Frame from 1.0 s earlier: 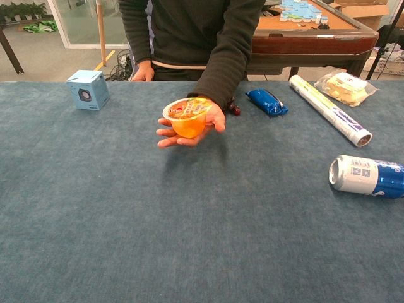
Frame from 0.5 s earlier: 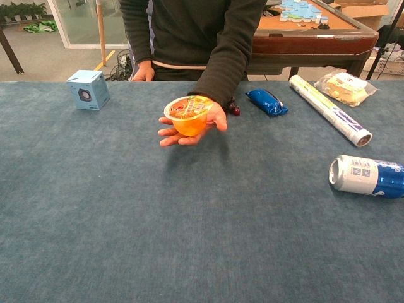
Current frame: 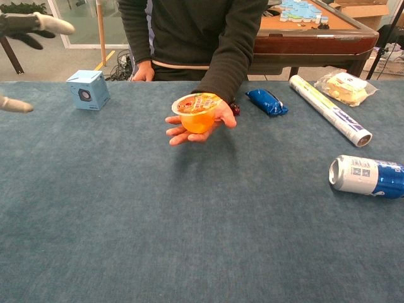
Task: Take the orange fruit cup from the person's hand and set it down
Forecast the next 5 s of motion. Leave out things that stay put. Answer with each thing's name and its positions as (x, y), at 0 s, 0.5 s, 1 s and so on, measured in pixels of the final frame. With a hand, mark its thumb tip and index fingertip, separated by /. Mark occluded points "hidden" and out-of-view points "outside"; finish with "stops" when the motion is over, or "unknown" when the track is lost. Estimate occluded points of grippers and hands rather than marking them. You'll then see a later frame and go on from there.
orange fruit cup: (196, 112) (194, 113) (194, 114) (193, 113) (191, 110) (181, 98) (114, 103) (100, 131) (99, 139) (98, 143) (98, 143)
white five-fingered robot hand: (32, 109)/(73, 30) (119, 106)/(164, 43) (163, 114)/(206, 65) (177, 127)/(218, 87) (185, 128)/(218, 93) (181, 117)/(202, 83) (111, 122)/(133, 86) (97, 150)/(119, 118) (95, 142)/(124, 98) (69, 128)/(98, 75) outside
human hand on the right: (232, 126)/(166, 120) (231, 127)/(162, 128) (231, 128)/(161, 132) (231, 128)/(161, 130) (231, 127)/(159, 126) (229, 125)/(157, 121) (229, 126)/(158, 122) (231, 126)/(160, 121) (232, 127)/(163, 120) stops

